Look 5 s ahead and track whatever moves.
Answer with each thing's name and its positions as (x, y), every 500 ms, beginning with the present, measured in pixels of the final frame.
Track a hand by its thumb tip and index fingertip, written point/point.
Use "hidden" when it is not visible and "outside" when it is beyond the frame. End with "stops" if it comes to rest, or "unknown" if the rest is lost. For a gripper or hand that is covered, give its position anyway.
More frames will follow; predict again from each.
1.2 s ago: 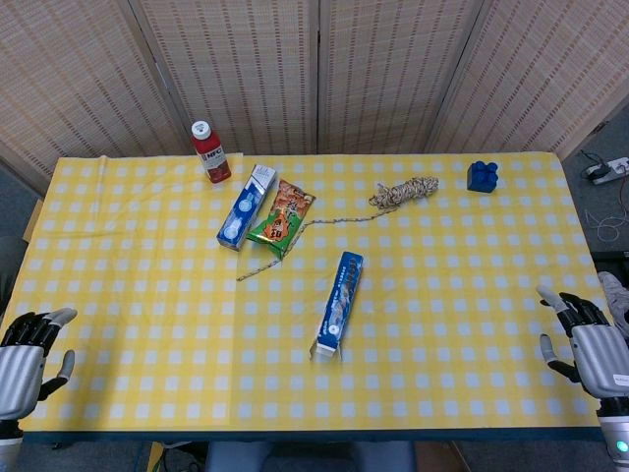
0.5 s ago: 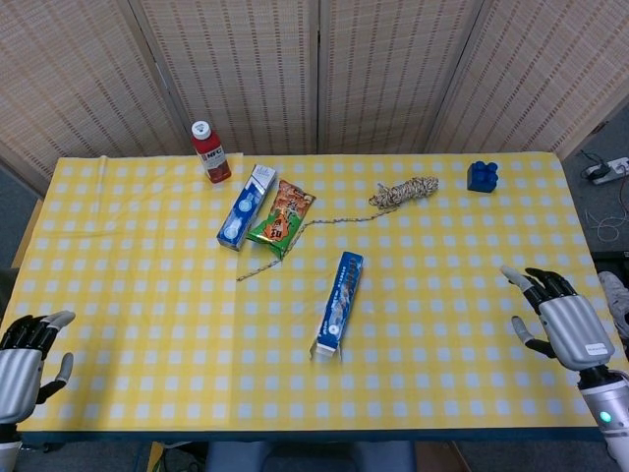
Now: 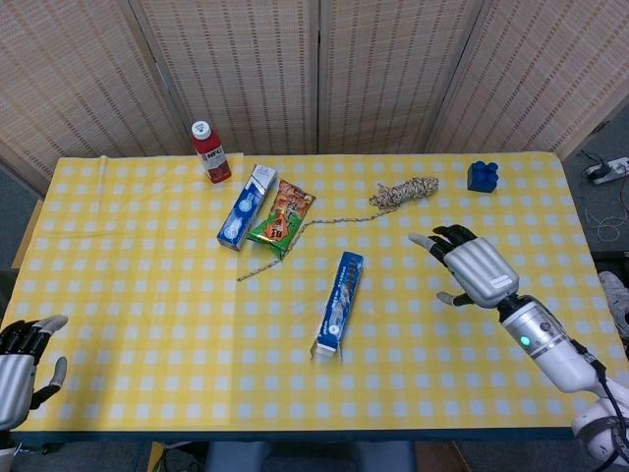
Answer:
blue Oreo cookie box: (339, 303) (339, 303) (339, 303) (339, 303) (339, 302) (338, 296) (332, 271) (325, 229) (329, 262) (338, 301) (336, 315)
small blue cookie packet: hidden hidden hidden hidden hidden hidden hidden (306, 241) (327, 236) stops
left robot hand: (63, 359)/(67, 319) (61, 361)/(64, 321) (53, 365)/(57, 325) (47, 367)/(49, 328) (46, 369)/(48, 329) (47, 368)/(50, 328) (50, 365)/(52, 326) (52, 363)/(55, 324) (56, 361)/(60, 321) stops
right robot hand: (438, 294)/(410, 236) (388, 284)/(350, 240) (353, 277)/(323, 245) (343, 274)/(315, 251) (353, 271)/(329, 254) (360, 263)/(336, 247) (362, 247)/(337, 224) (363, 229)/(340, 197) (372, 255)/(352, 222) (378, 292)/(365, 263) (415, 300)/(397, 234)

